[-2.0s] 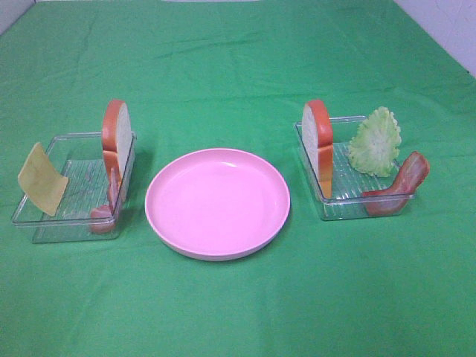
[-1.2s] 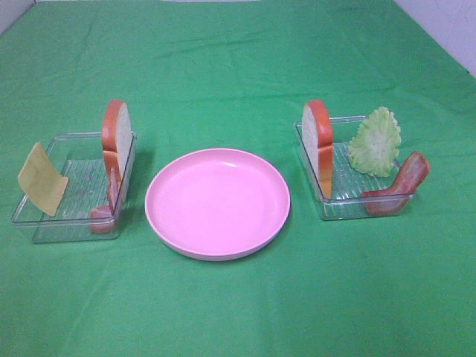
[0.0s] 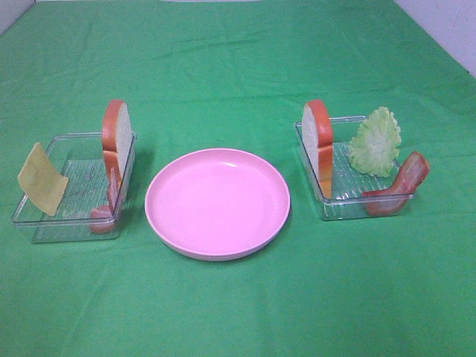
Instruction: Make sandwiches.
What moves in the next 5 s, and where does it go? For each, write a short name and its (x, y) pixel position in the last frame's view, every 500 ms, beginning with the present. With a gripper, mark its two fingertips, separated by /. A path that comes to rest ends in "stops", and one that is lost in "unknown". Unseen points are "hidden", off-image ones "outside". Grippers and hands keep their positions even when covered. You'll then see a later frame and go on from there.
bread slice: (318, 149) (318, 149) (318, 149) (318, 149) (318, 149) (318, 149) (320, 151) (325, 139) (311, 81) (249, 90) (202, 163)
right gripper: outside outside (437, 90)/(475, 94) (376, 70)/(455, 71) (302, 85)/(374, 81) (299, 117)/(355, 112) (307, 136)/(339, 127) (316, 128)/(342, 114) (301, 68)/(338, 47) (240, 76)/(278, 53) (194, 151)/(225, 127)

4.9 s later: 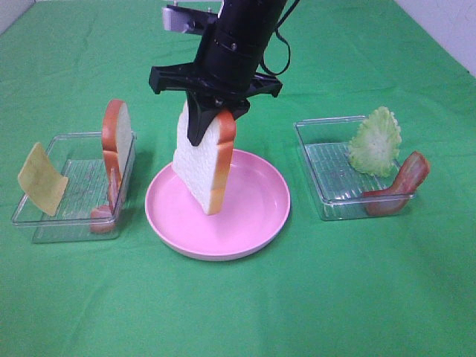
bread slice: (204, 158) (198, 178) (204, 190) (215, 197) (224, 202) stops
right gripper: (195, 145)/(227, 121) (190, 167)/(220, 144) (200, 162)/(236, 138) (219, 142)/(265, 117) (253, 119)/(310, 96) (333, 86)/(398, 72) (399, 62)/(470, 57) (375, 99)/(439, 94) (359, 127)/(417, 123) (366, 134)/(400, 130) (383, 131)/(387, 129)

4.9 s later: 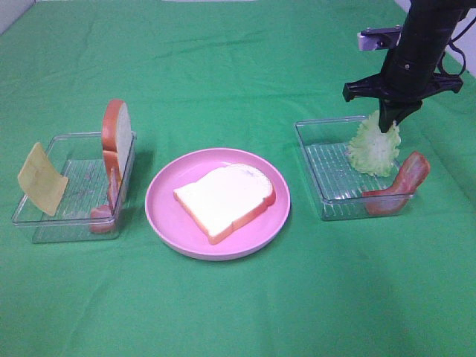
green lettuce leaf: (374, 144) (376, 134) (310, 105) (235, 117) (200, 172) (220, 195) (226, 192) stops
right gripper: (383, 132)/(387, 130) (380, 122)/(384, 119) (313, 93)/(319, 89) (236, 106)/(244, 102) (201, 161)/(208, 156) (226, 181)/(230, 176) (215, 189)/(249, 165) (218, 174)/(266, 138) (285, 101)/(347, 63) (349, 86)/(416, 60) (407, 97)/(475, 88)

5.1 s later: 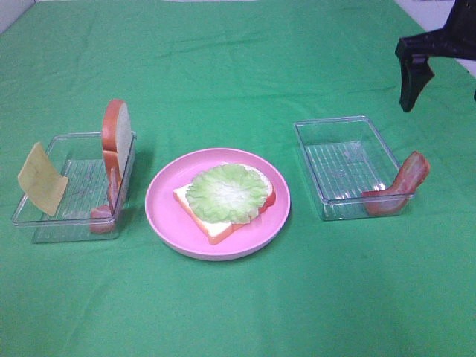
bacon strip: (399, 186) (399, 186) (399, 186) (398, 185) (382, 153) (317, 161) (253, 169) (194, 177) (217, 193) (226, 190) (233, 190)
right gripper: (406, 112)/(475, 102) (396, 146)/(459, 141) (385, 181)/(441, 179) (407, 177)/(412, 174) (377, 144)/(383, 141) (313, 152)/(319, 149) (248, 161)/(255, 157) (190, 170)/(198, 166) (222, 190)/(228, 184) (234, 179)/(249, 167) (233, 171)/(288, 131)

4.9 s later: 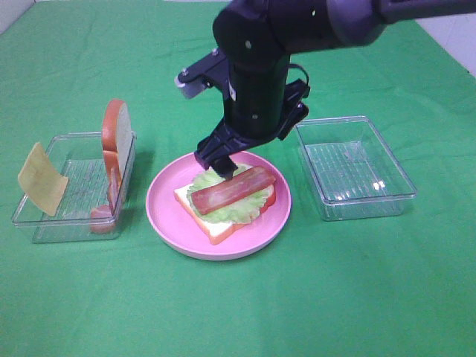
right gripper: (228, 178)/(282, 139) (266, 120)/(331, 82) (338, 114)/(414, 81) (428, 219)/(465, 194) outside outside outside outside outside outside outside

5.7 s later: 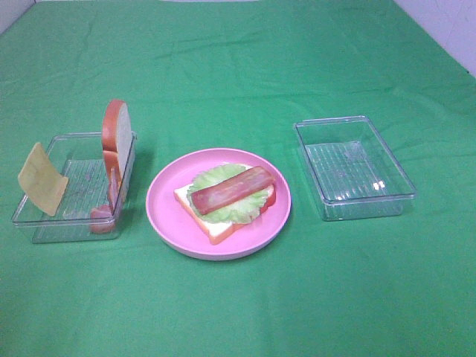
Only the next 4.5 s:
bacon strip: (107, 204) (107, 204) (107, 204) (107, 204) (107, 204) (107, 204) (107, 204) (108, 194) (109, 184) (109, 174)
left gripper: outside outside outside outside (62, 167)/(149, 167) (77, 185)/(153, 185) (92, 203)/(158, 203) (97, 191)/(139, 191) (102, 179)/(121, 178) (101, 170)/(109, 170)

